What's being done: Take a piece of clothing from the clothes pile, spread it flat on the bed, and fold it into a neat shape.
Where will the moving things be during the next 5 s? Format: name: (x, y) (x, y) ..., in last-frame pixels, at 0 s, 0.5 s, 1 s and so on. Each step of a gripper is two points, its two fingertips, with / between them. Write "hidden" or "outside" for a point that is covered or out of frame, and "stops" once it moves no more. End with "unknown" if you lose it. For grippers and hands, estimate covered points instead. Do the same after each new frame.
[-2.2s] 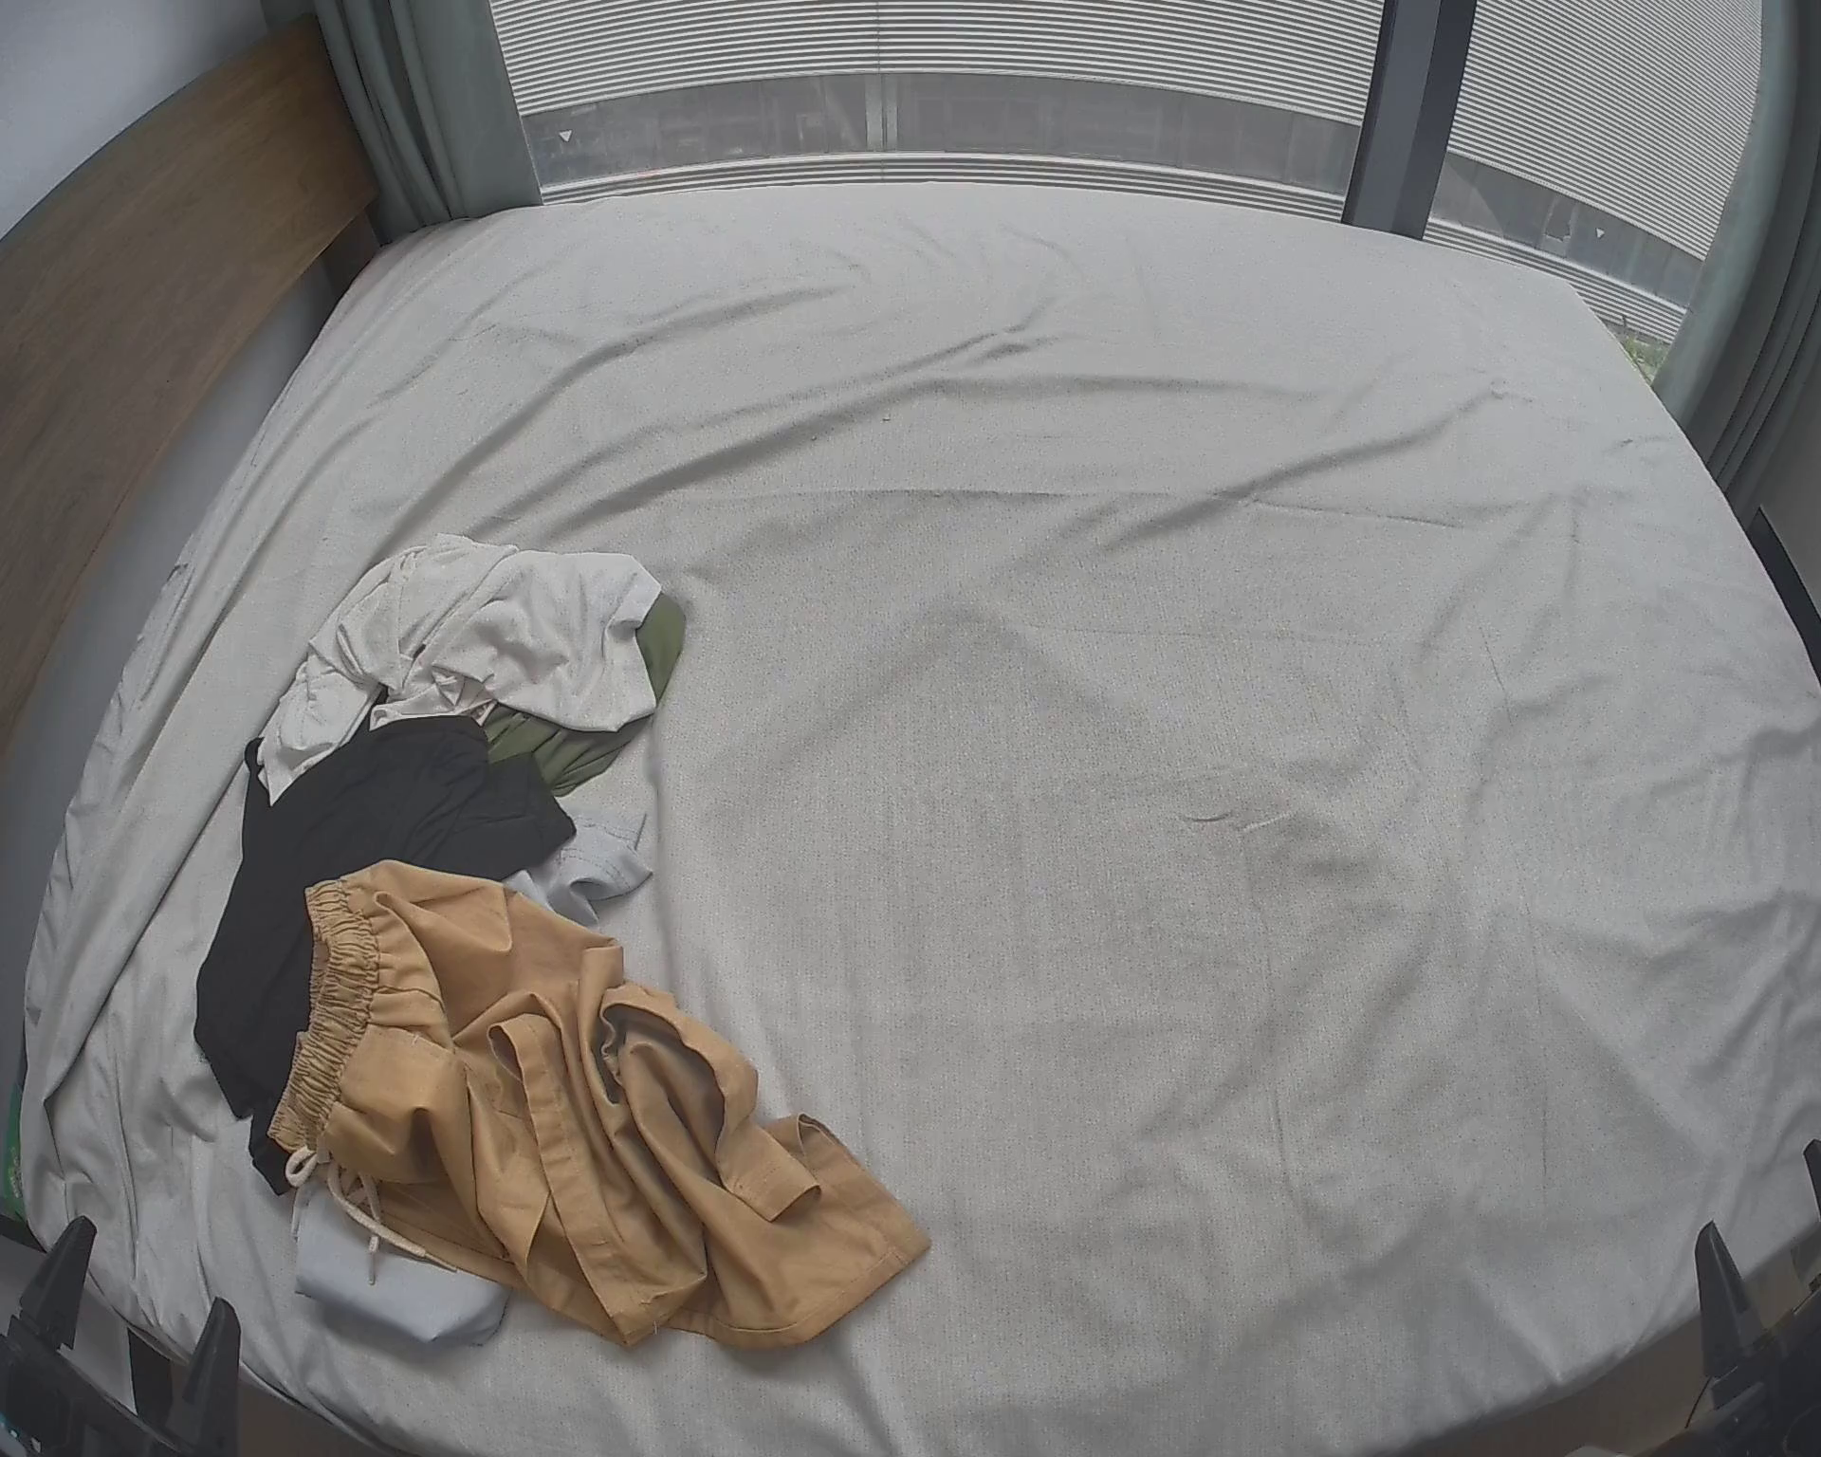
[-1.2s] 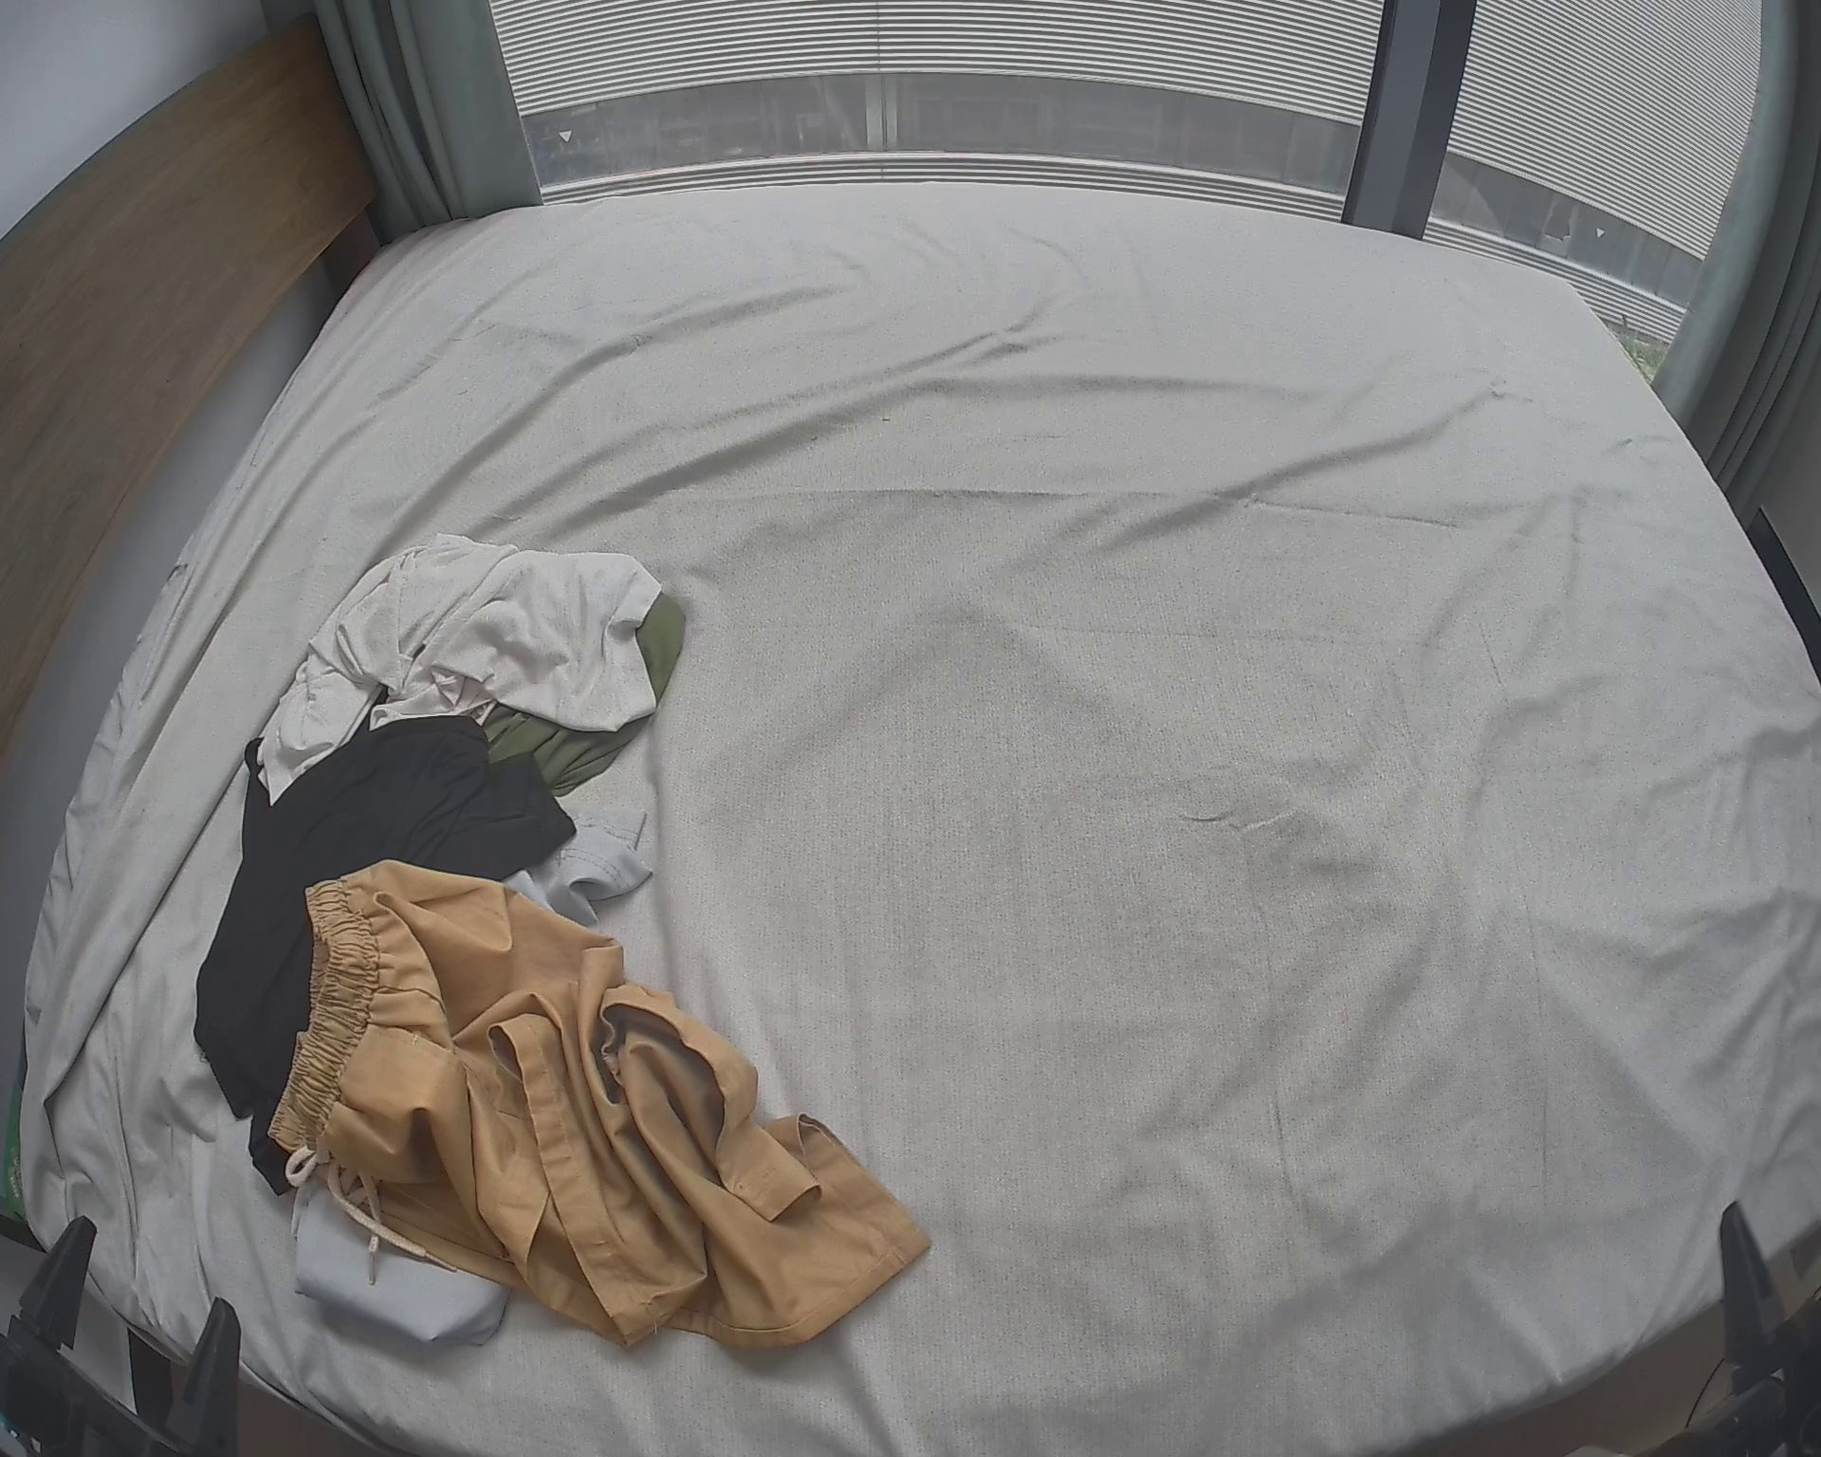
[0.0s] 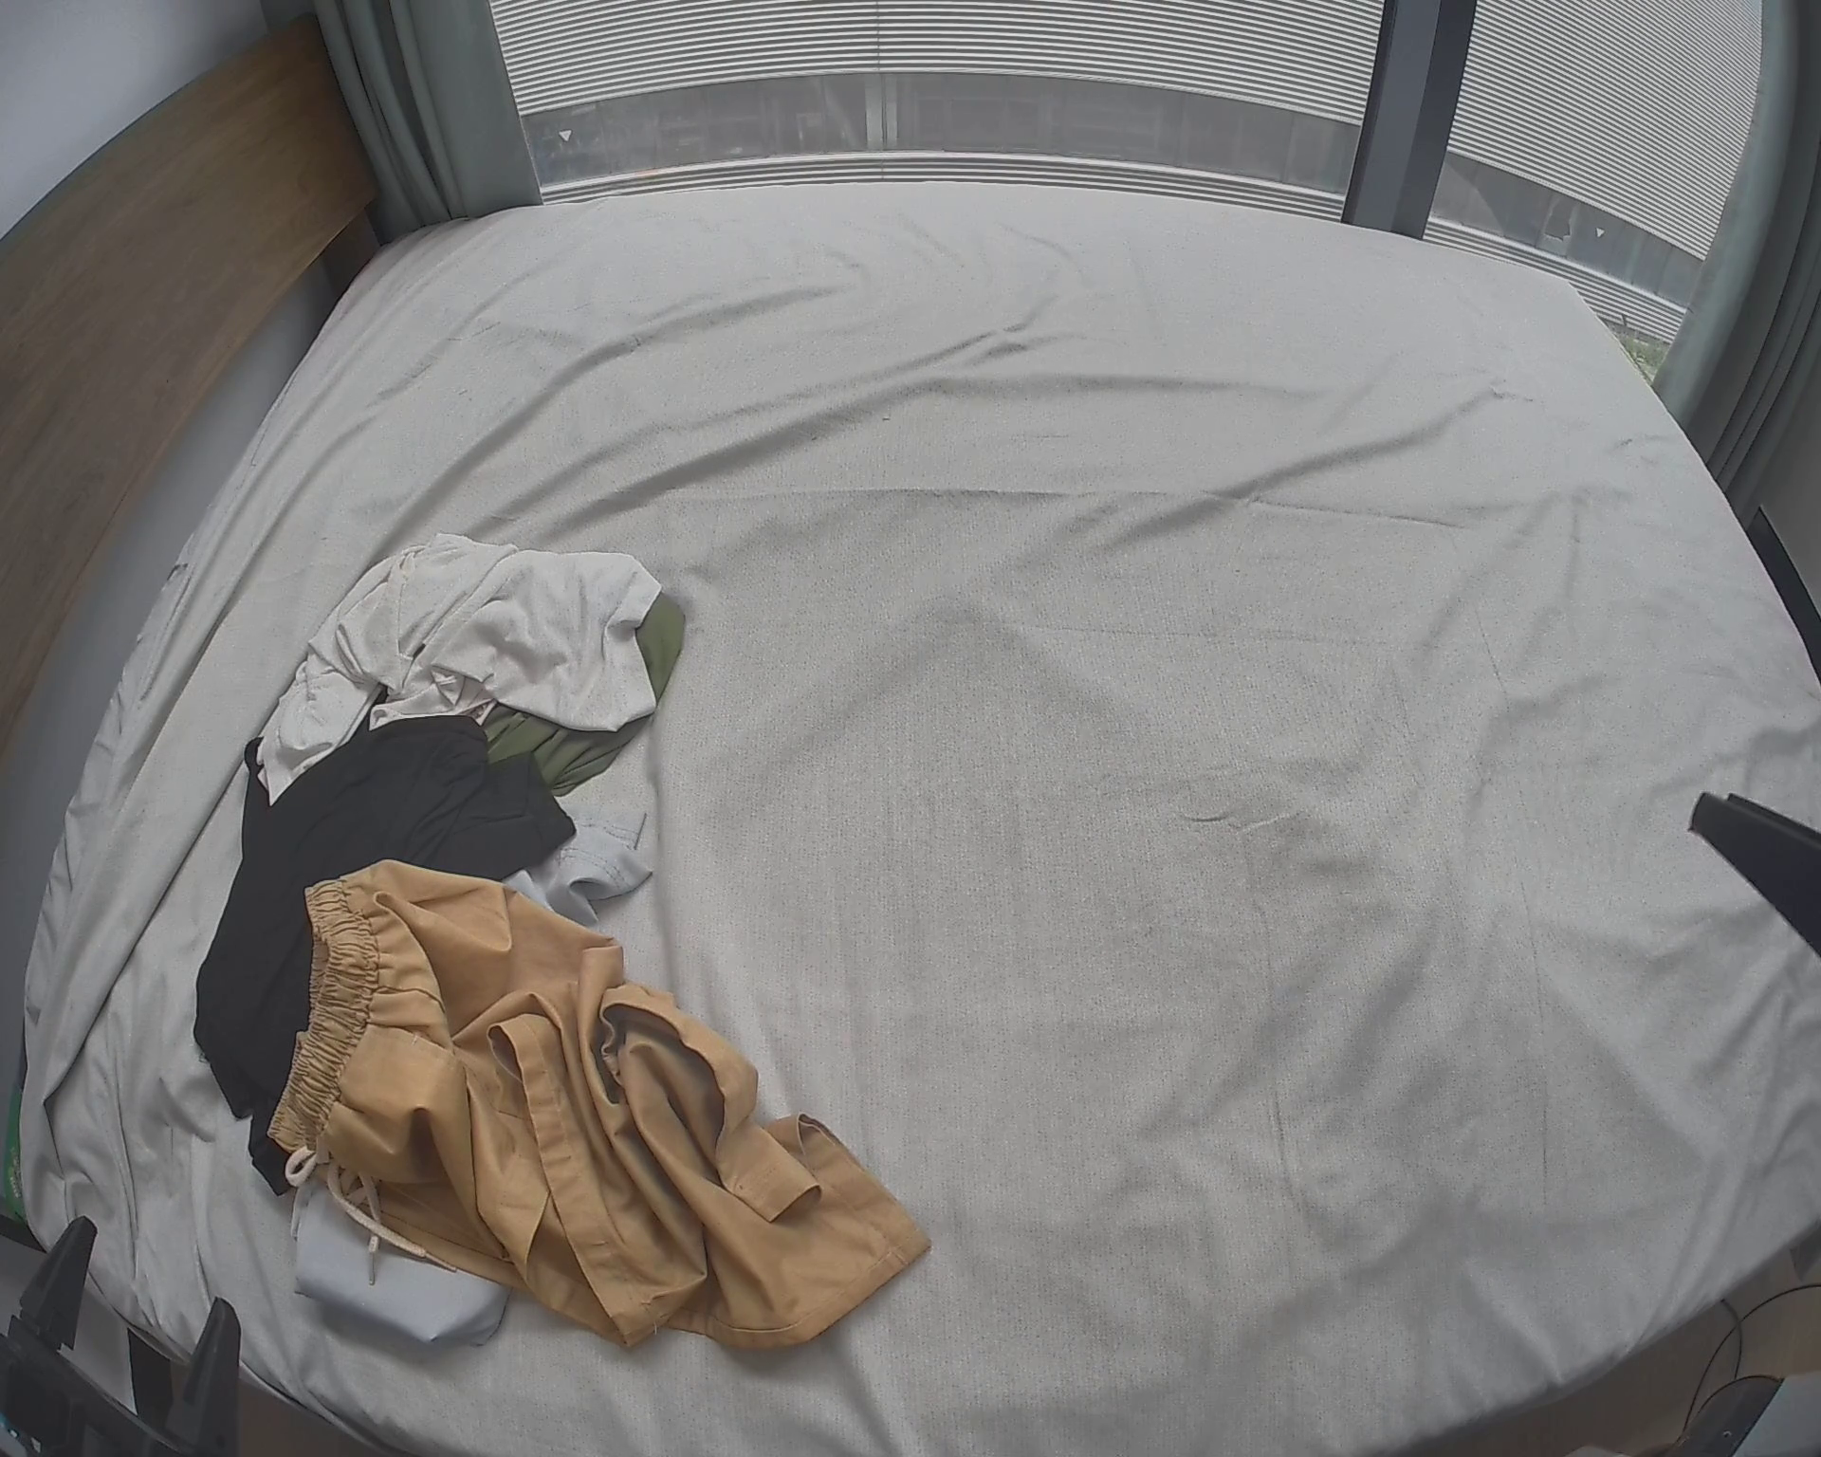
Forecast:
robot's right gripper: (1691, 795)/(1720, 796) (1490, 845)/(1551, 829) (1250, 945)/(1347, 899) (1032, 1028)/(1161, 972) (873, 1125)/(1012, 1061) (783, 1209)/(919, 1155) (765, 1240)/(896, 1193) (749, 1216)/(880, 1183) (795, 1200)/(823, 1195) (829, 1174)/(835, 1173) (791, 1221)/(923, 1196)

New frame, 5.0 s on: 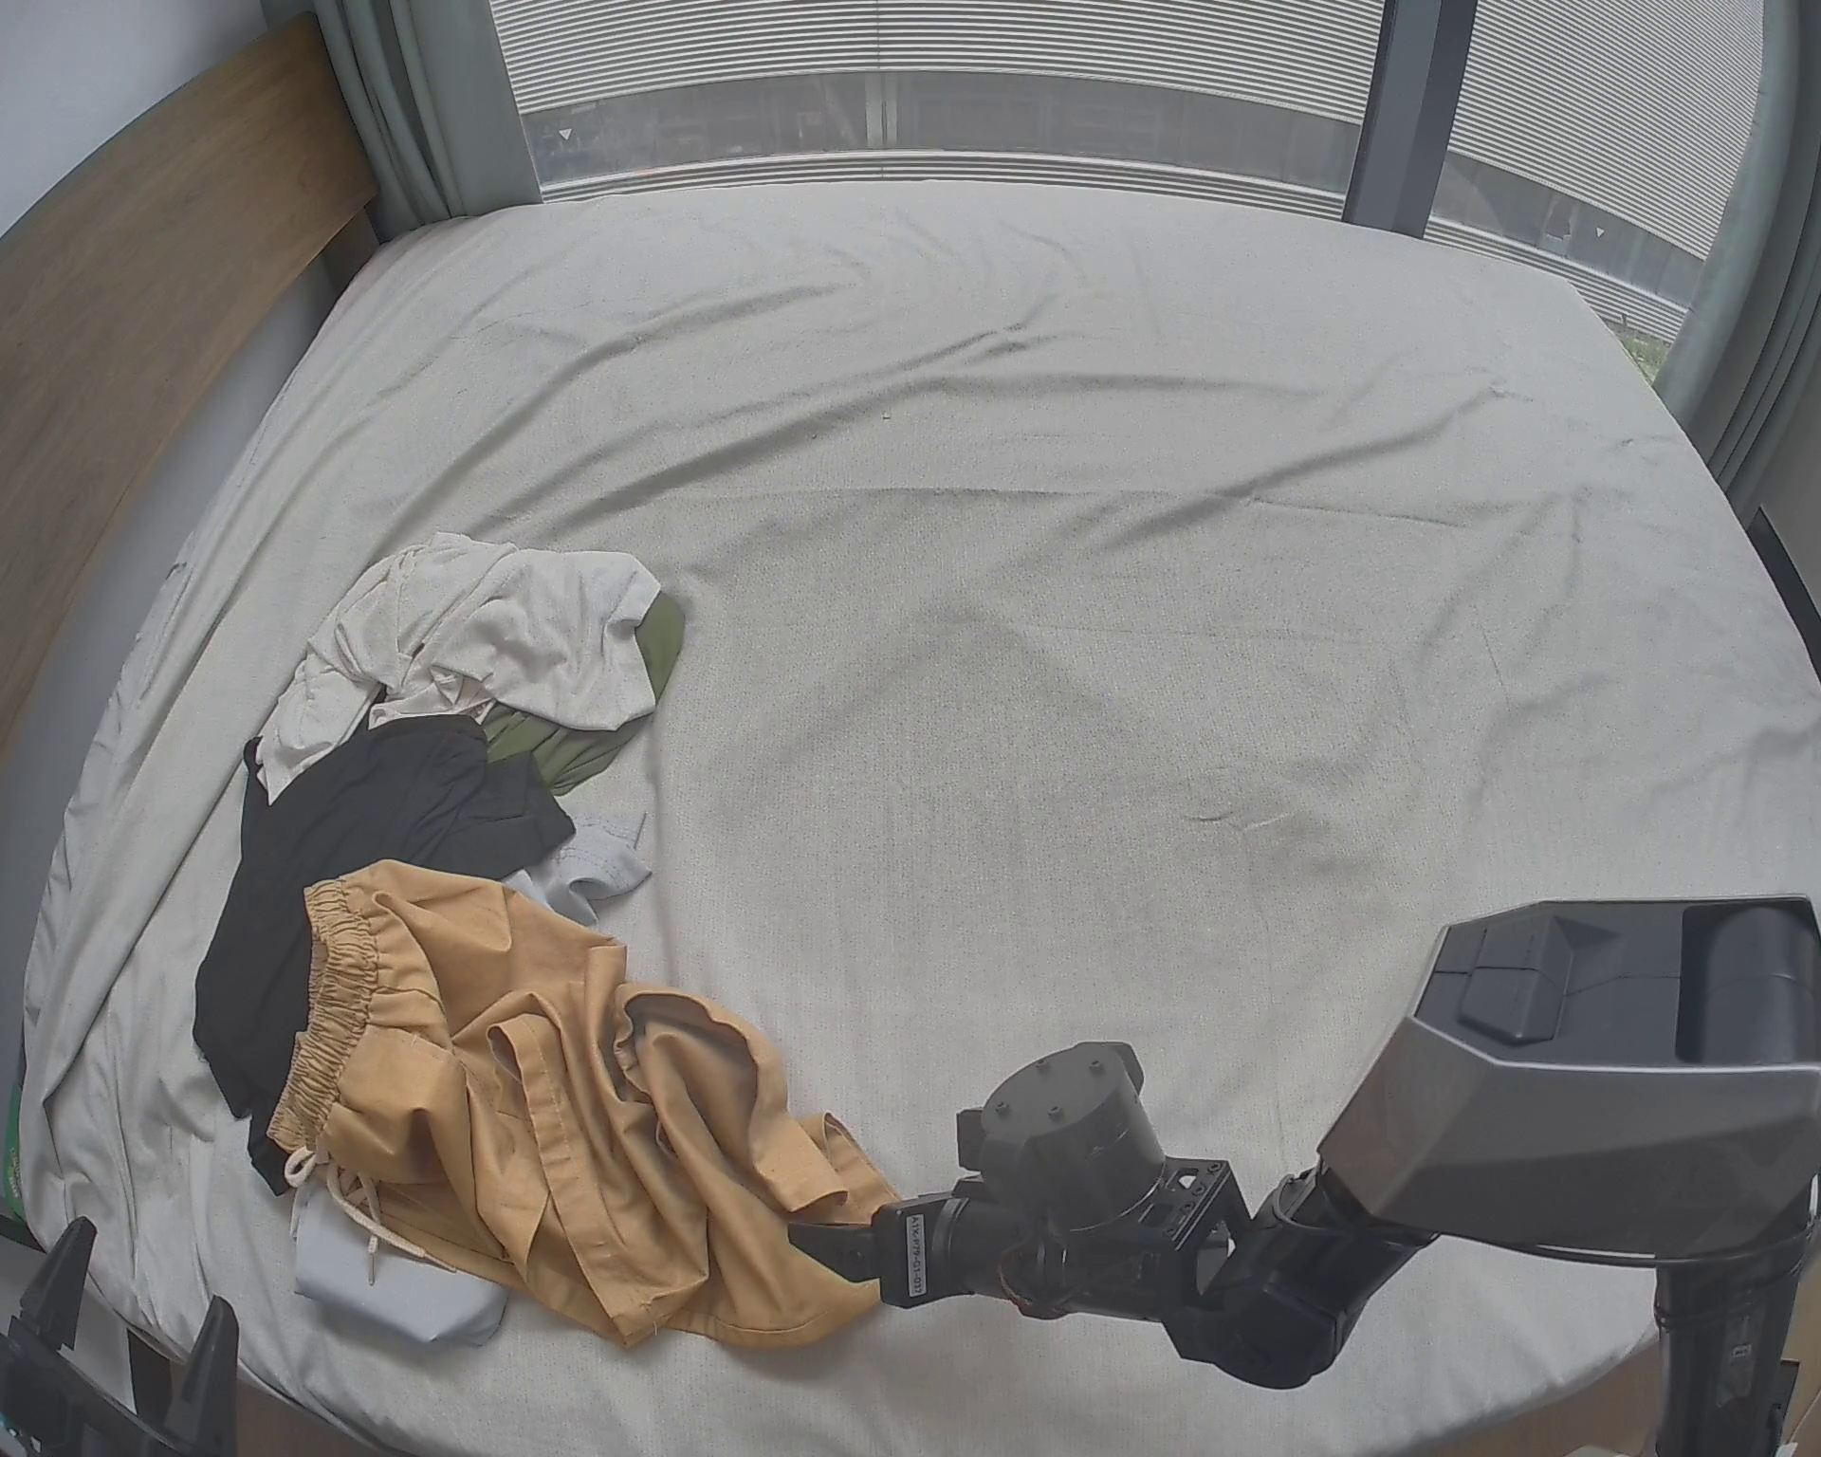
tan drawstring shorts: (575, 1118) (575, 1118) (575, 1118) (606, 1110) (634, 1110) (637, 1113) (637, 1113) (637, 1113) (656, 1113) (701, 1129) (763, 1149)
robot's right gripper: (791, 1221)/(923, 1196) (786, 1227)/(862, 1216) (823, 1200)/(831, 1199) (934, 1171)/(942, 1170) (1008, 1164)/(1016, 1163) (1019, 1164)/(1026, 1163) (936, 1190)/(1070, 1171) (900, 1203)/(937, 1197) (955, 1196)/(962, 1195) (1036, 1189)/(1043, 1188) (1110, 1197)/(1118, 1196)

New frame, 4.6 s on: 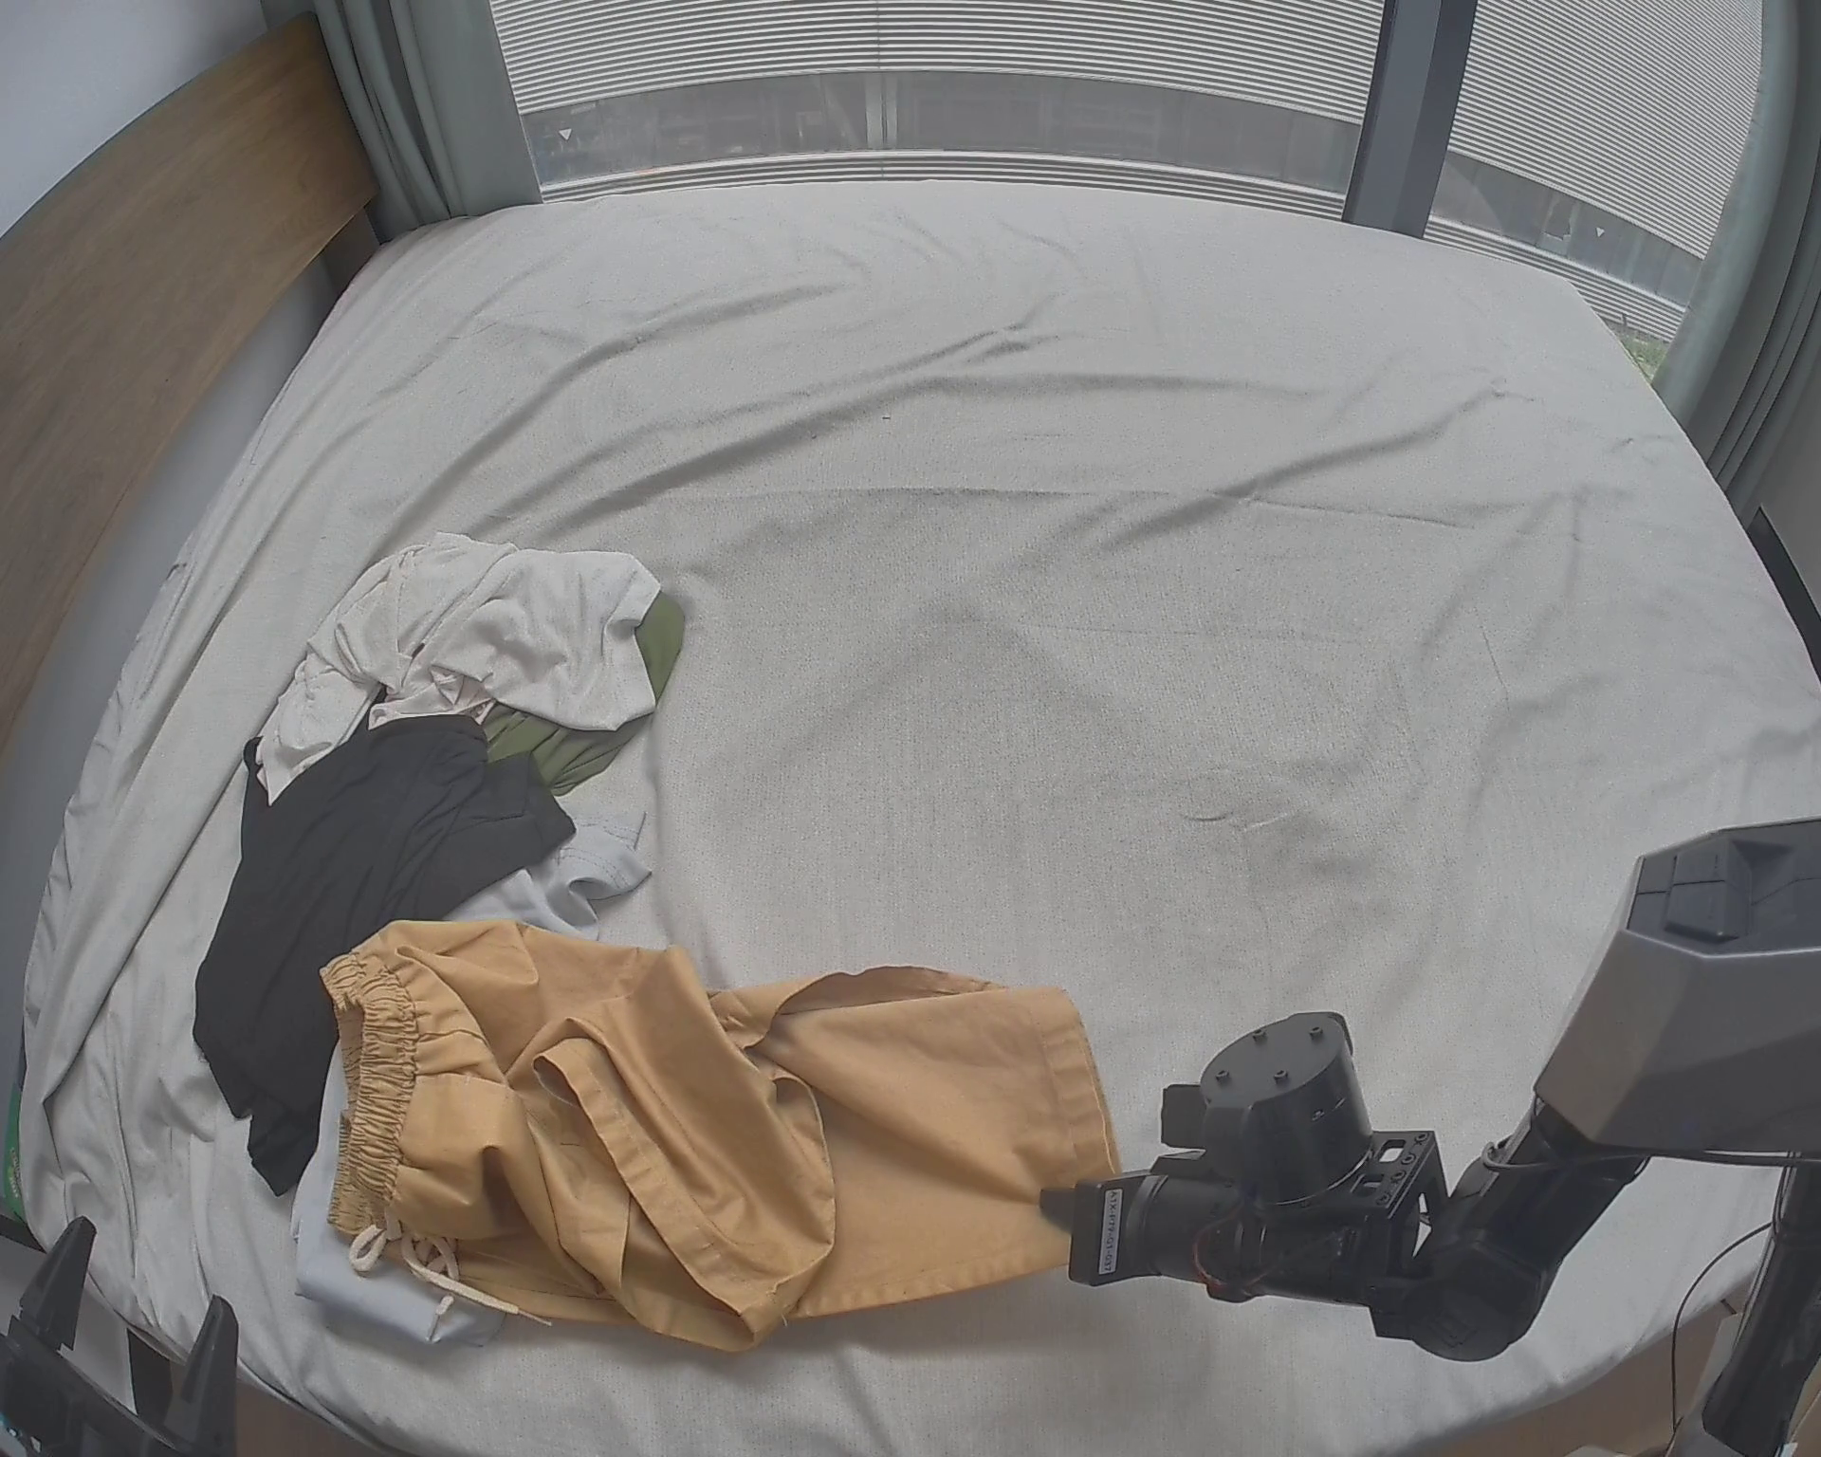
tan drawstring shorts: (711, 1133) (776, 1153) (841, 1167) (906, 1176) (970, 1186) (997, 1189) stops
robot's right gripper: (1048, 1190)/(1056, 1189) (1128, 1199)/(1136, 1198) (1221, 1190)/(1228, 1189) (1323, 1184)/(1330, 1183) (1359, 1170)/(1365, 1170) (1368, 1185)/(1374, 1185) (1336, 1148)/(1446, 1142) (1316, 1079)/(1412, 1042) (1070, 1127)/(1173, 1059) (910, 1295)/(999, 1206) (845, 1357)/(933, 1273)

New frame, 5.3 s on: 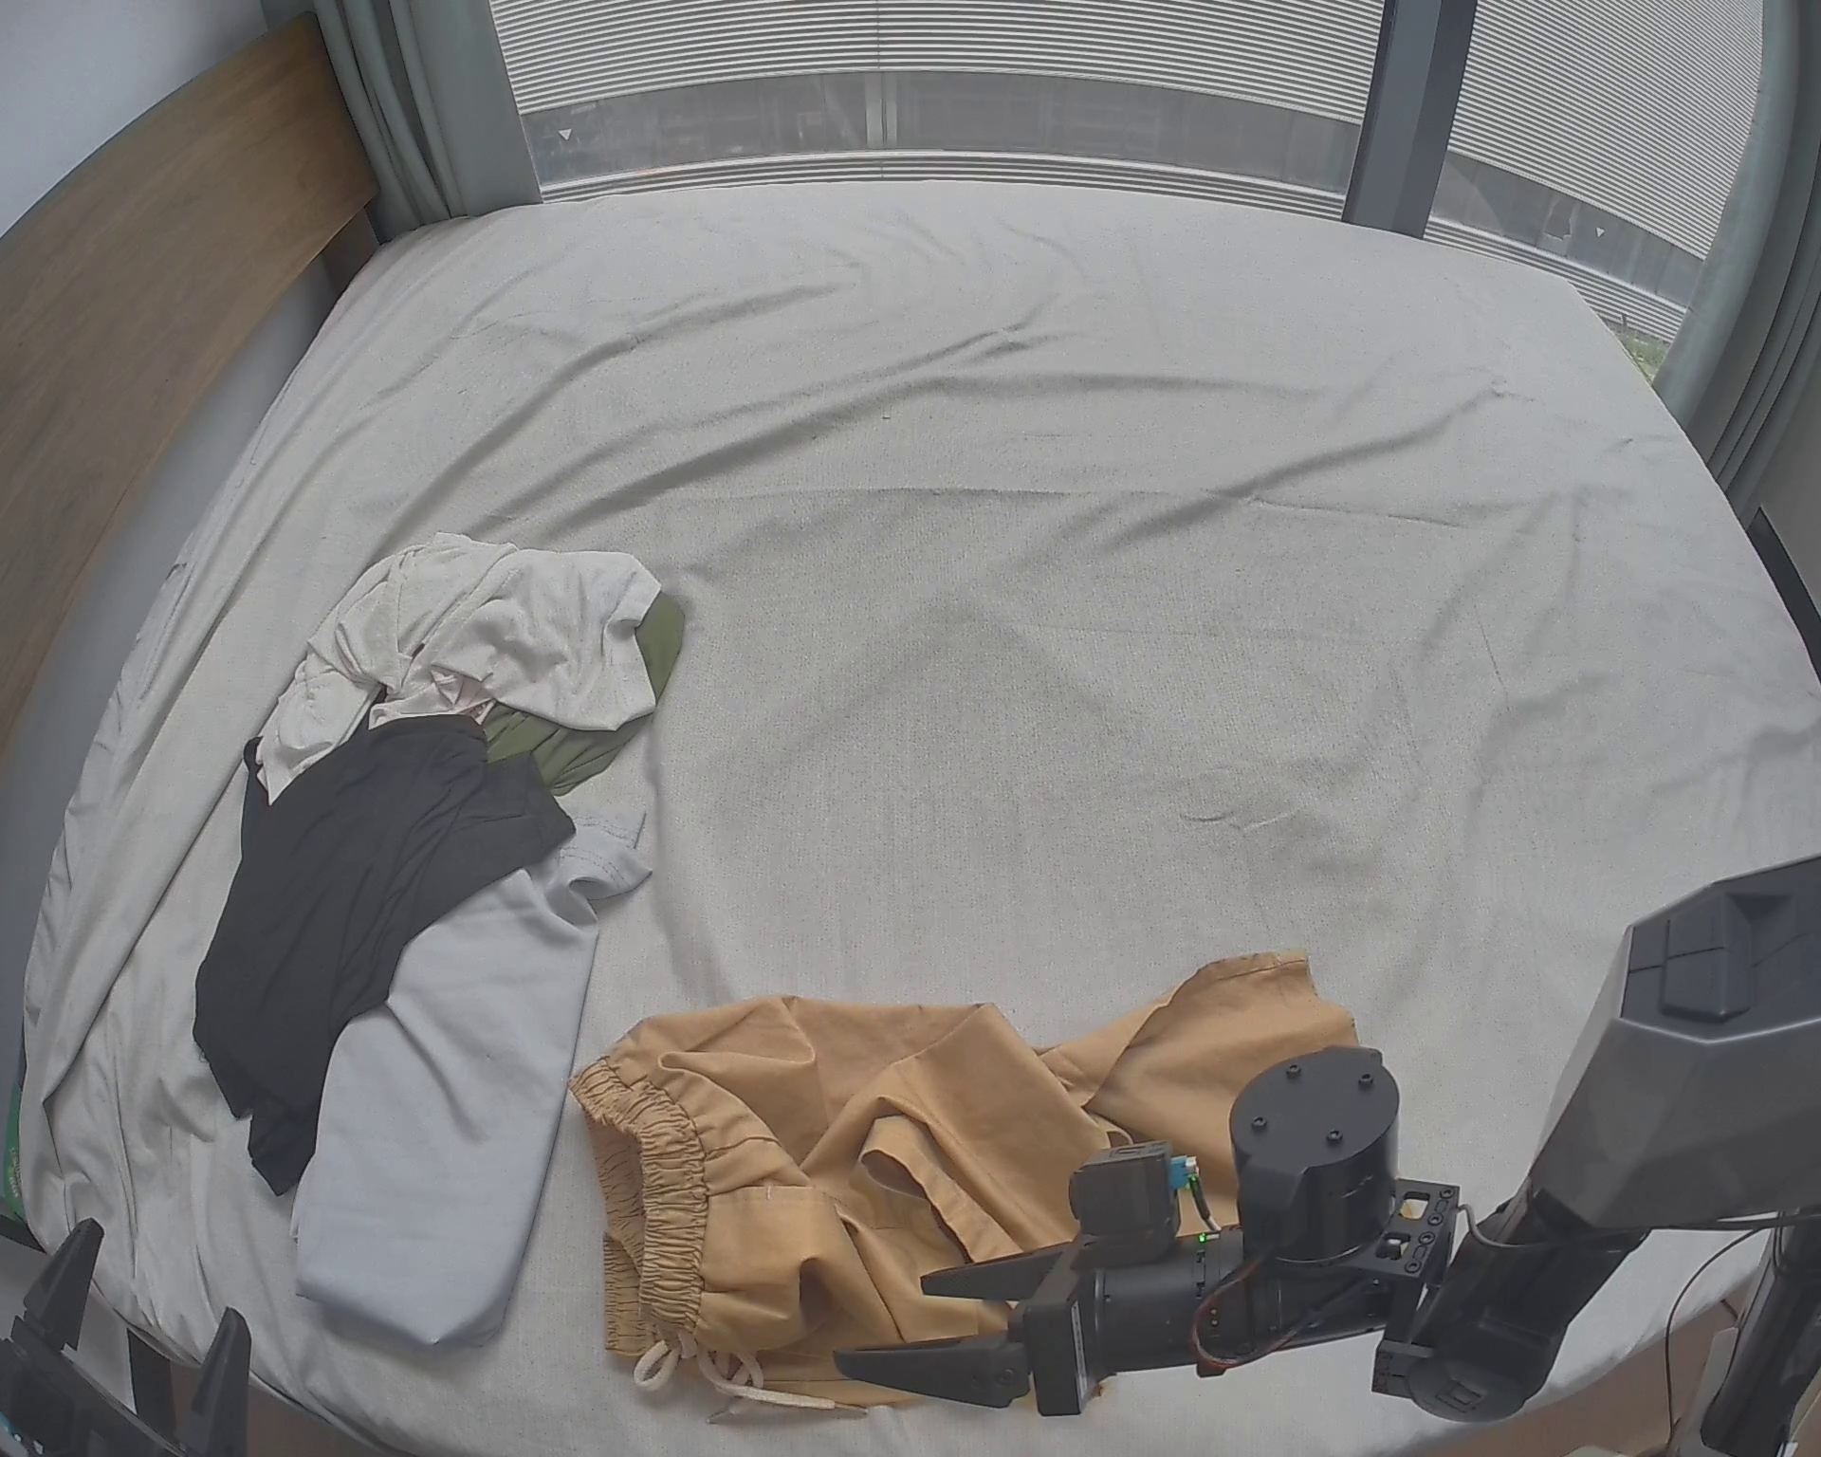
robot's right gripper: (835, 1349)/(923, 1274) (891, 1276)/(978, 1217) (897, 1244)/(984, 1177) (898, 1235)/(977, 1174) (968, 1189)/(973, 1186) (1105, 1120)/(1109, 1118) (1176, 1082)/(1184, 1079) (1148, 1095)/(1243, 1058) (1095, 1192)/(1186, 1120) (1028, 1304)/(1116, 1219) (944, 1284)/(1036, 1210)

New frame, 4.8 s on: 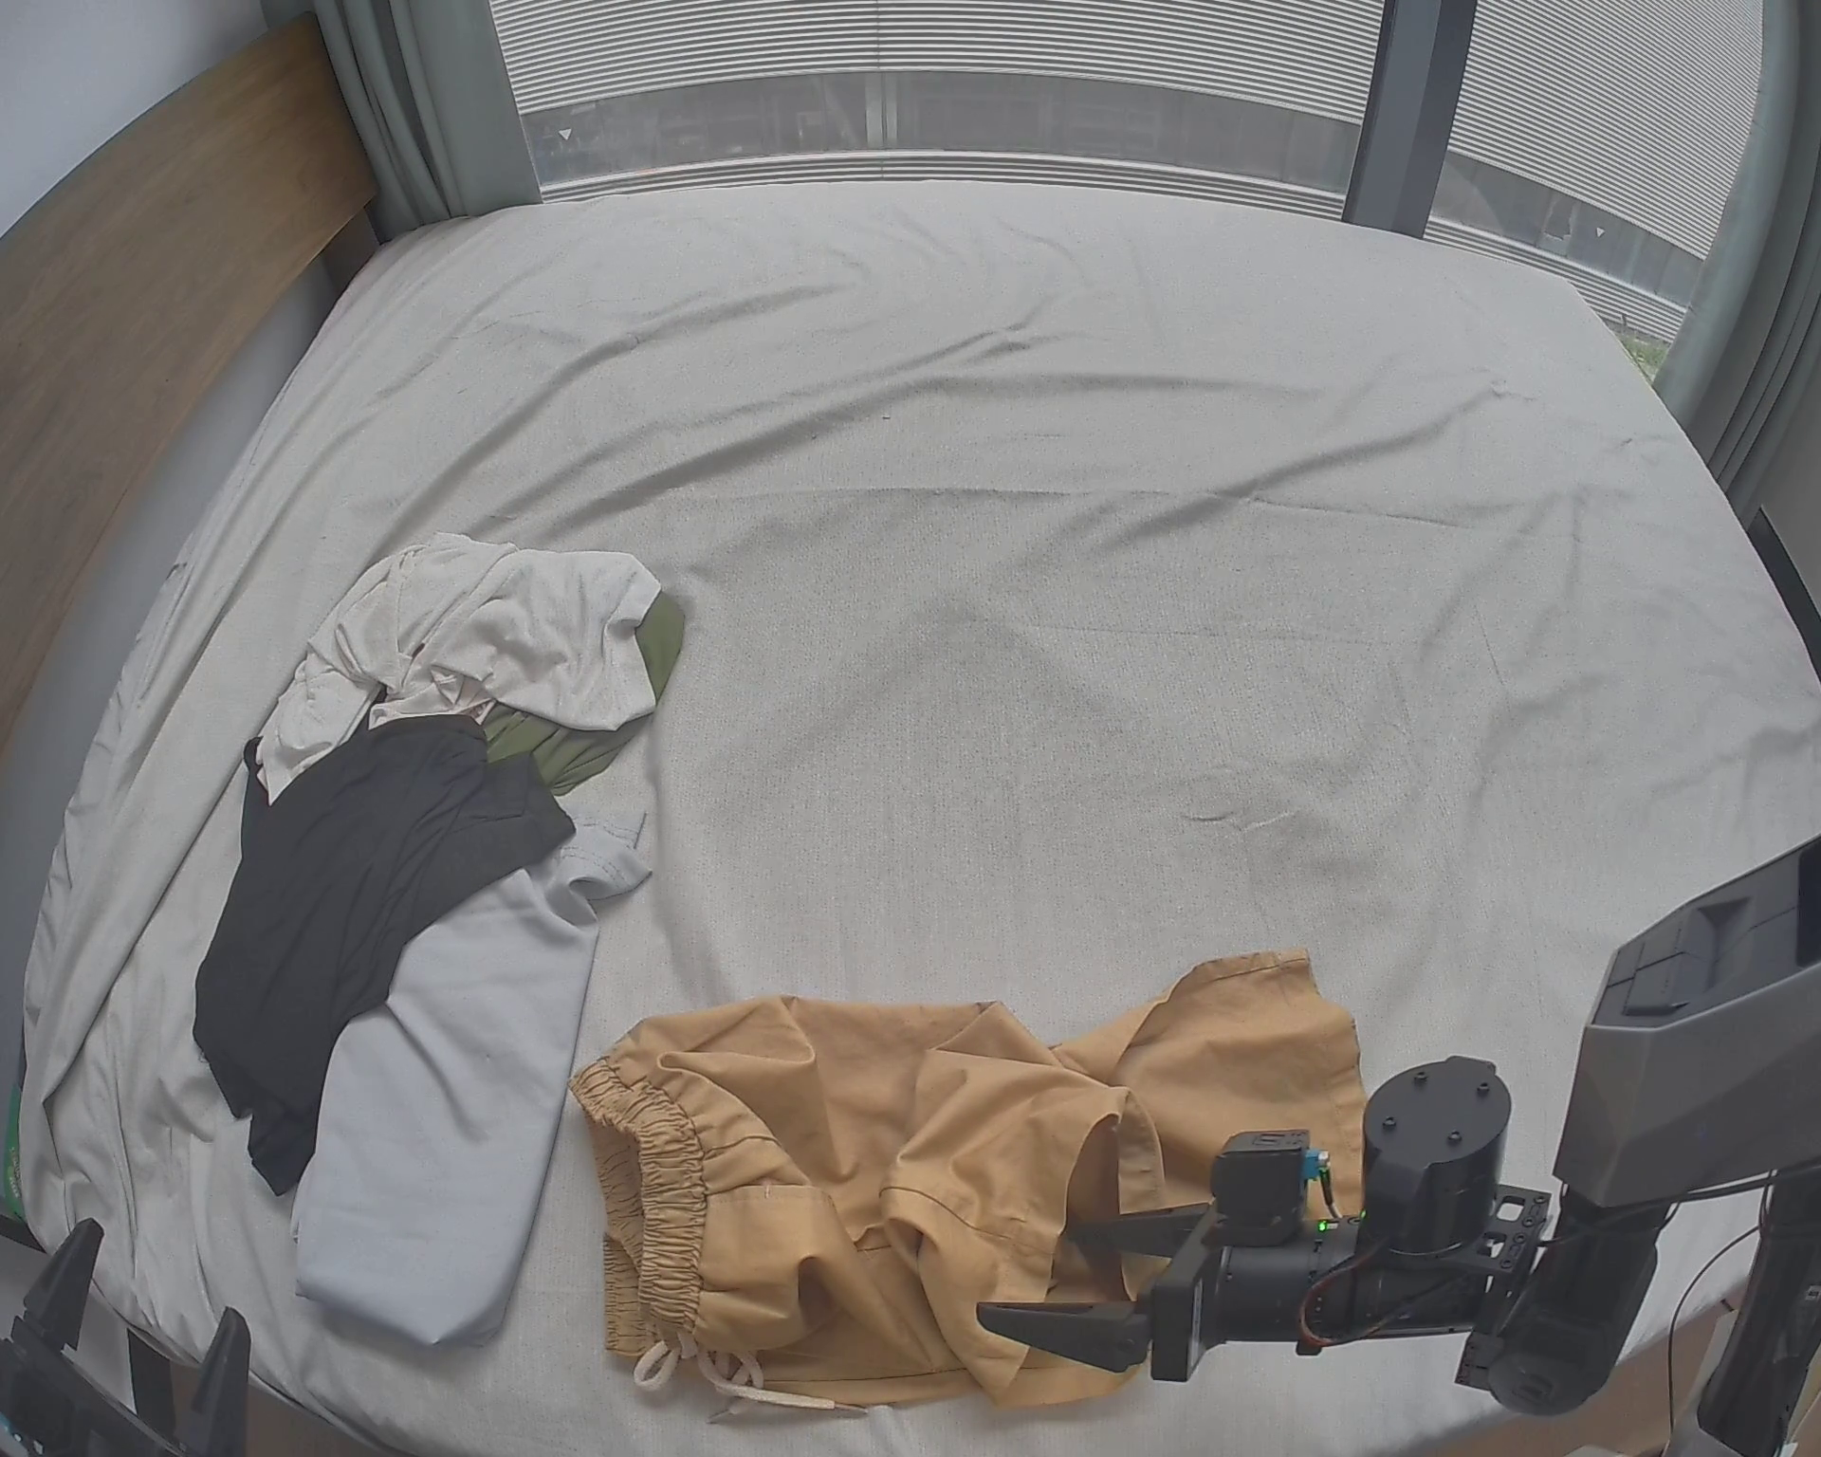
robot's left gripper: (96, 1222)/(229, 1311) (96, 1222)/(229, 1311) (96, 1222)/(229, 1311) (96, 1222)/(229, 1311) (96, 1222)/(229, 1311) (94, 1220)/(230, 1311) (92, 1216)/(232, 1313) outside/(48, 1180) (188, 884)/(228, 944) (406, 1015)/(482, 1041) (493, 1113)/(583, 1129)
robot's right gripper: (975, 1300)/(1065, 1221) (975, 1253)/(999, 1235) (1038, 1174)/(1042, 1172) (974, 1152)/(1037, 1119) (895, 1182)/(988, 1135) (959, 1164)/(964, 1162) (1102, 1027)/(1106, 1026) (1180, 950)/(1183, 950) (1175, 987)/(1178, 986) (1177, 1007)/(1180, 1006) (1177, 1007)/(1180, 1007)

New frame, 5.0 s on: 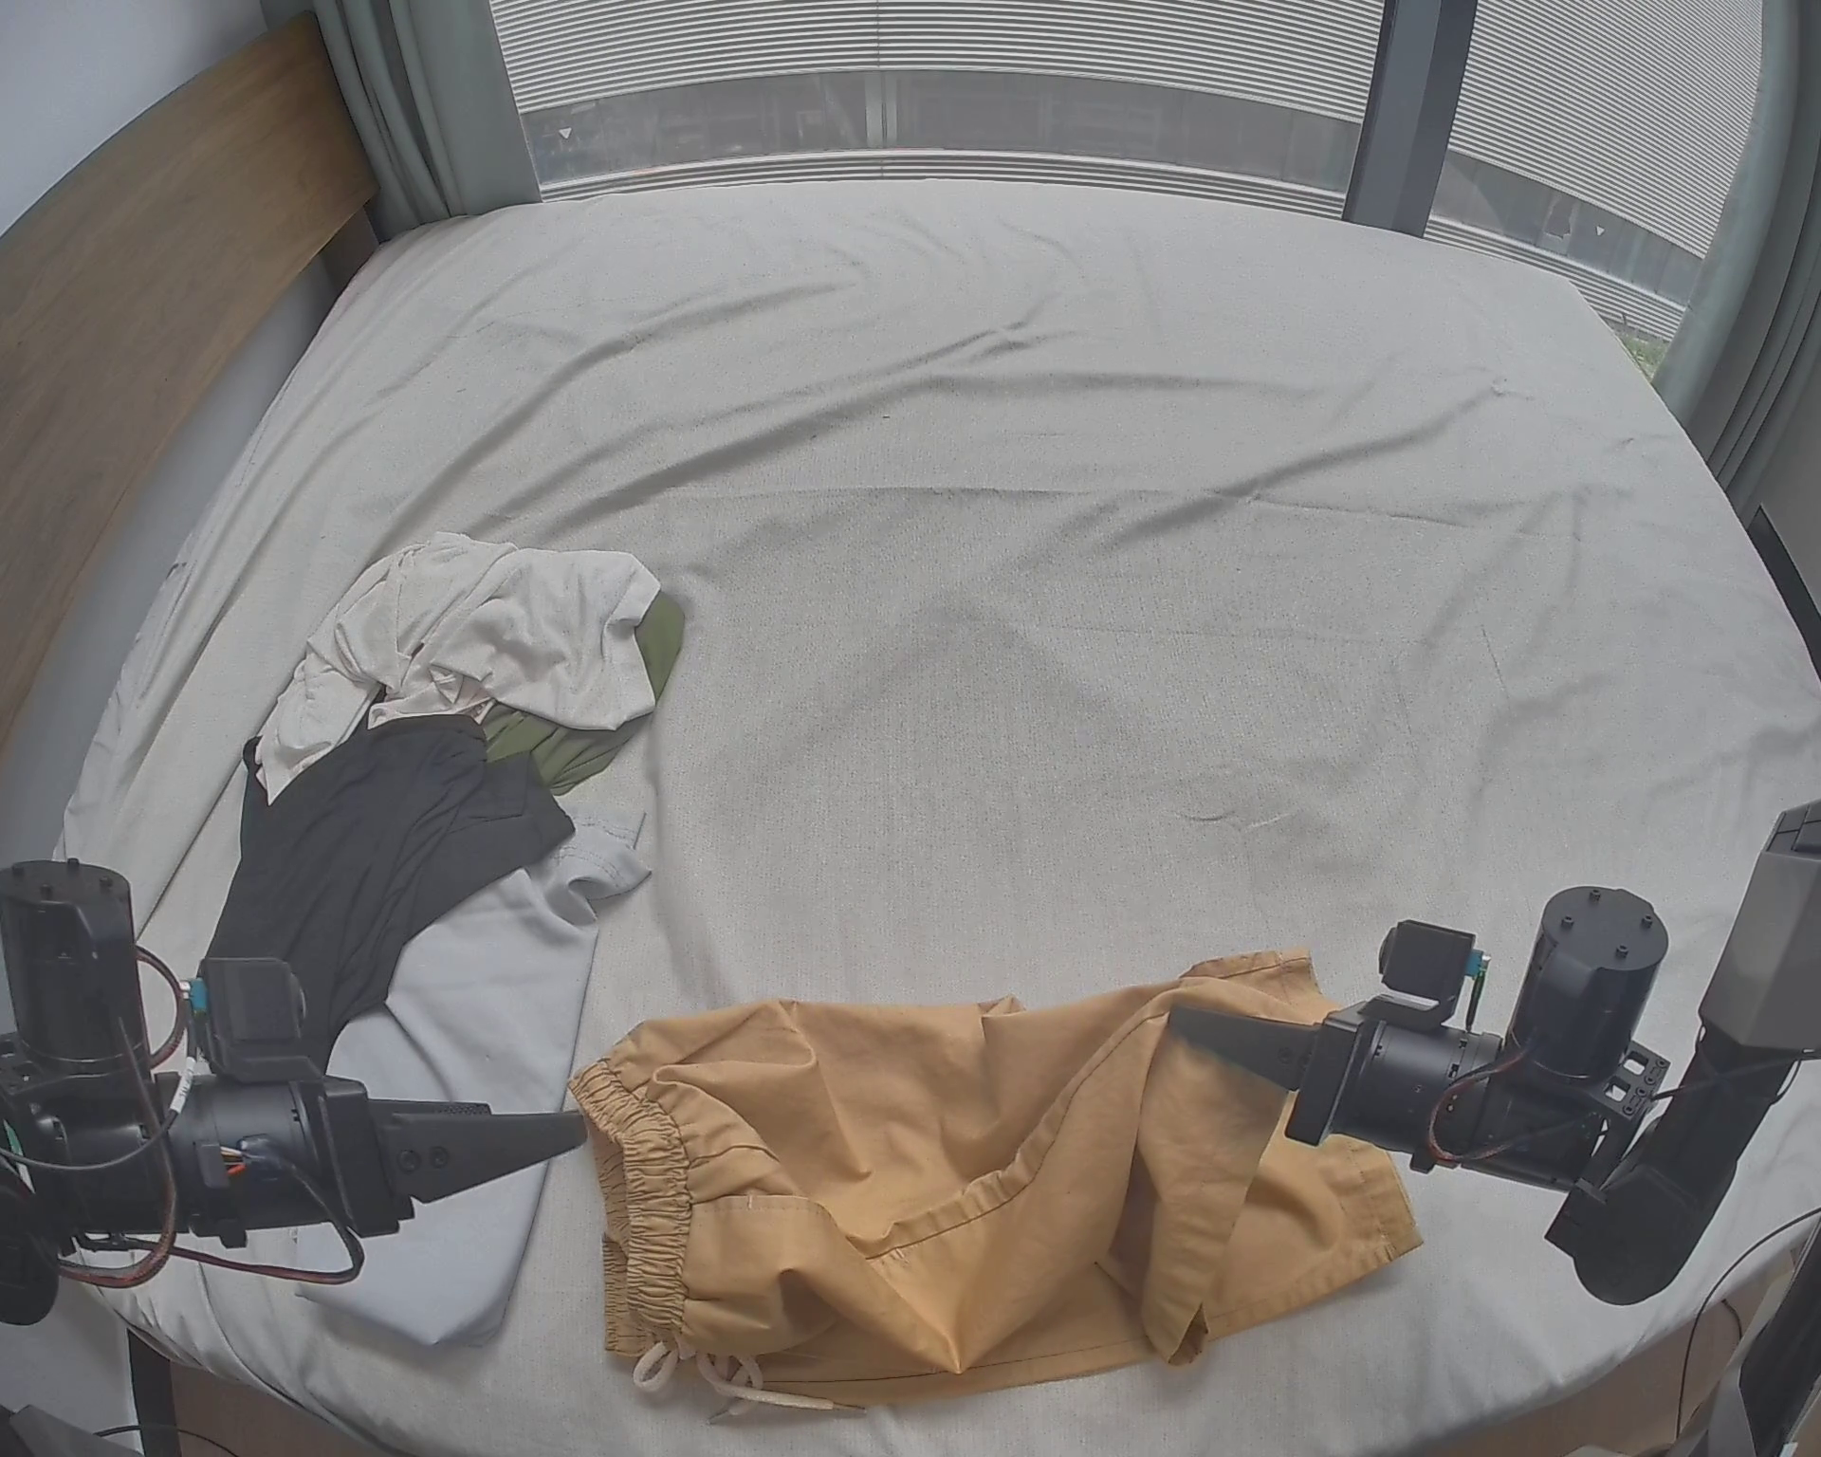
tan drawstring shorts: (999, 1184) (999, 1184) (999, 1184) (999, 1184) (999, 1184) (1001, 1181) (1004, 1172) (1002, 1141) (994, 1114) (987, 1087) (981, 1048)
robot's left gripper: (493, 1113)/(583, 1129) (566, 1170)/(662, 1190) (612, 1195)/(711, 1217) (687, 1176)/(784, 1189) (738, 1155)/(789, 1162) (762, 1157)/(768, 1158) (755, 1087)/(761, 1089) (724, 980)/(729, 981) (689, 908)/(694, 909) (641, 861)/(646, 862) (619, 820)/(624, 820)
robot's right gripper: (1177, 1007)/(1180, 1007) (1176, 1002)/(1179, 1002) (1180, 997)/(1183, 997) (1183, 994)/(1186, 994) (1189, 986)/(1192, 985) (1194, 982)/(1197, 982) (1233, 940)/(1235, 940) (1270, 887)/(1272, 887) (1320, 819)/(1321, 820) (1339, 787)/(1341, 787) (1375, 732)/(1376, 733)

